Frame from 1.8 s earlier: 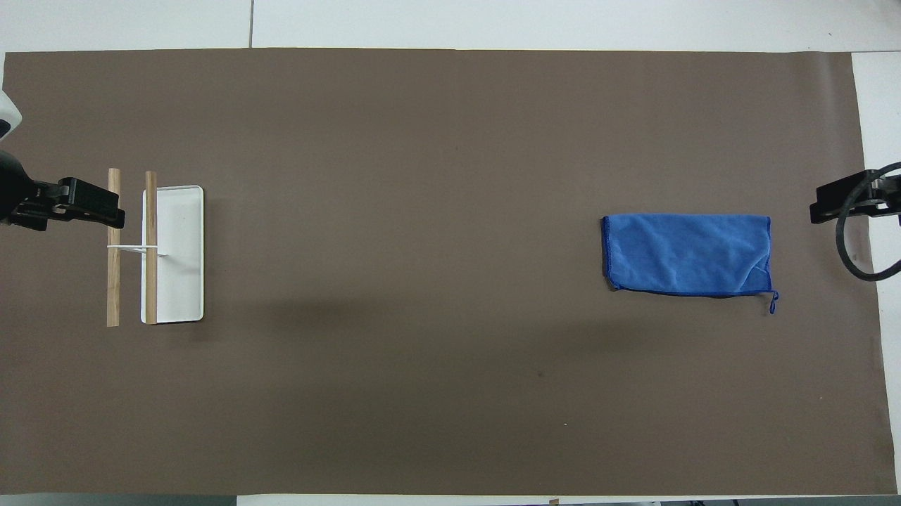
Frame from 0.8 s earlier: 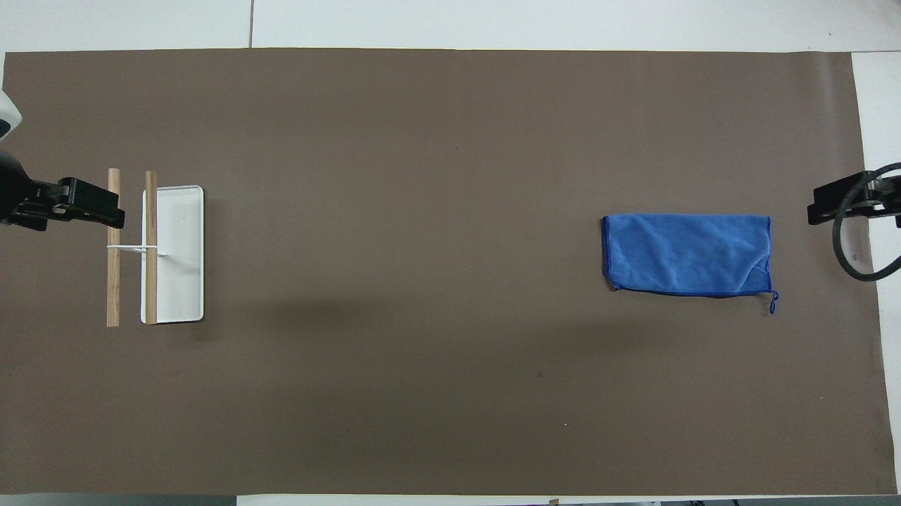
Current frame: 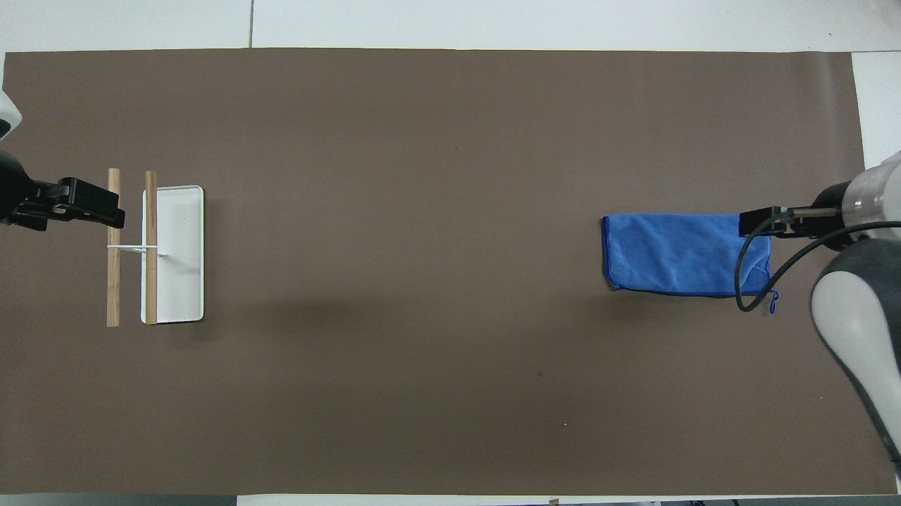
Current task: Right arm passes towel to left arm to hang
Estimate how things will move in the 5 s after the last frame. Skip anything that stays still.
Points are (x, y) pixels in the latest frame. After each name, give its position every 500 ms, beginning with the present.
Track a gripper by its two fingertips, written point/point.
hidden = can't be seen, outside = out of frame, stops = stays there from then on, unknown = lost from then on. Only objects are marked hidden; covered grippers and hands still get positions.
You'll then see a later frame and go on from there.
blue towel: (687, 254) (687, 254) (687, 254) (686, 254) (678, 248) (622, 227) (503, 209) (389, 197) (319, 188) (289, 187) (286, 188)
robot's left gripper: (114, 220)/(41, 224) (114, 220)/(41, 224) (114, 220)/(41, 224) (115, 220)/(42, 224) (141, 222)/(68, 221) (125, 221)/(51, 223) (120, 215)/(50, 222) (167, 187)/(116, 221) (254, 156)/(231, 209) (313, 146)/(302, 205) (286, 143)/(279, 207)
robot's right gripper: (805, 231)/(740, 229) (739, 238)/(686, 238) (741, 243)/(691, 242) (720, 246)/(691, 248) (695, 246)/(693, 246) (646, 211)/(643, 211) (504, 191)/(502, 189) (400, 162)/(400, 159) (338, 156)/(338, 153) (300, 162)/(300, 159) (301, 162)/(301, 158)

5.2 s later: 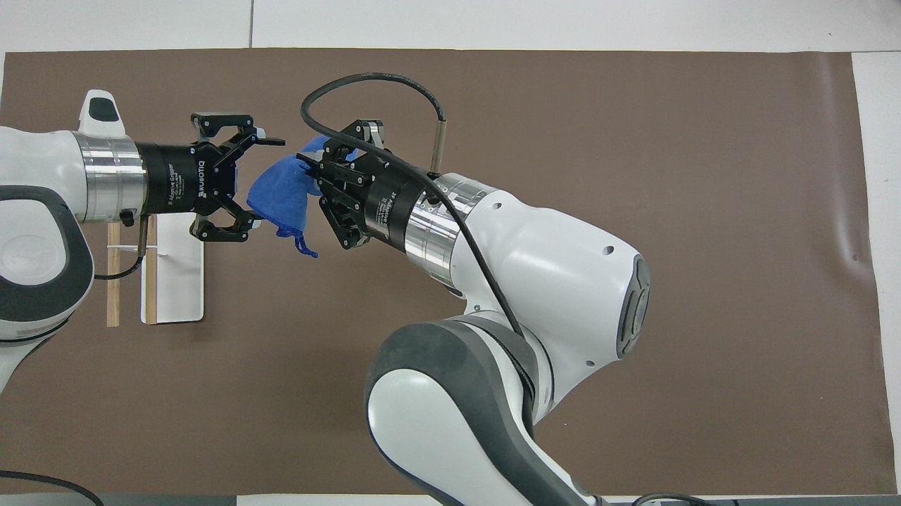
blue towel: (286, 188) (287, 190) (284, 186) (280, 182) (268, 174) (227, 163) (165, 175) (123, 201) (115, 220) (125, 226) (142, 226)
robot's left gripper: (277, 141)/(274, 207) (292, 136)/(297, 204) (293, 143)/(296, 172) (277, 148)/(277, 151) (243, 137)/(243, 140) (187, 118)/(186, 120) (124, 139)/(124, 141) (44, 179)/(45, 181) (23, 209)/(24, 211) (16, 231)/(20, 239) outside/(6, 247)
robot's right gripper: (301, 162)/(301, 159) (301, 162)/(301, 159) (301, 162)/(302, 159) (302, 162)/(303, 159) (340, 171)/(330, 124) (494, 155)/(451, 114) (649, 165)/(590, 156) (799, 205)/(726, 195) (868, 224)/(786, 211) stops

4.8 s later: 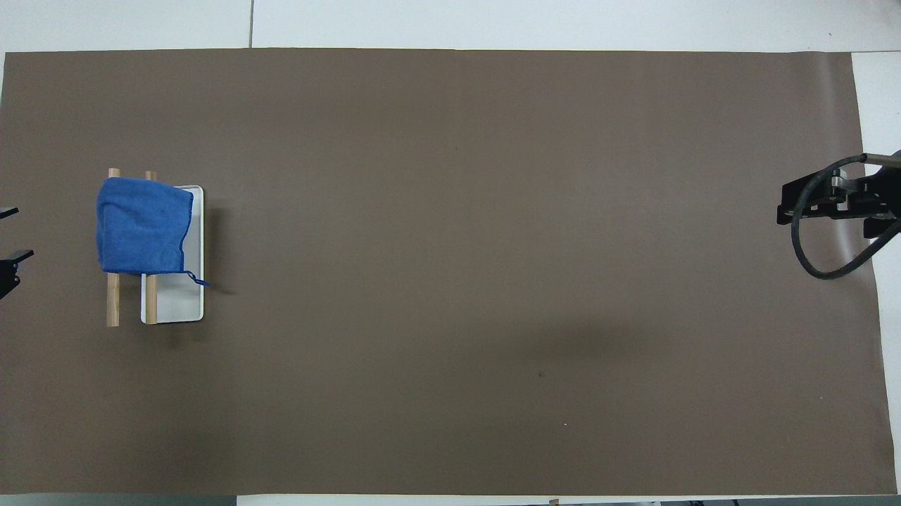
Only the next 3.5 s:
robot's left gripper: (5, 214)/(20, 250) outside (105, 184)/(49, 208) (135, 189)/(67, 202) (81, 214)/(6, 222) stops

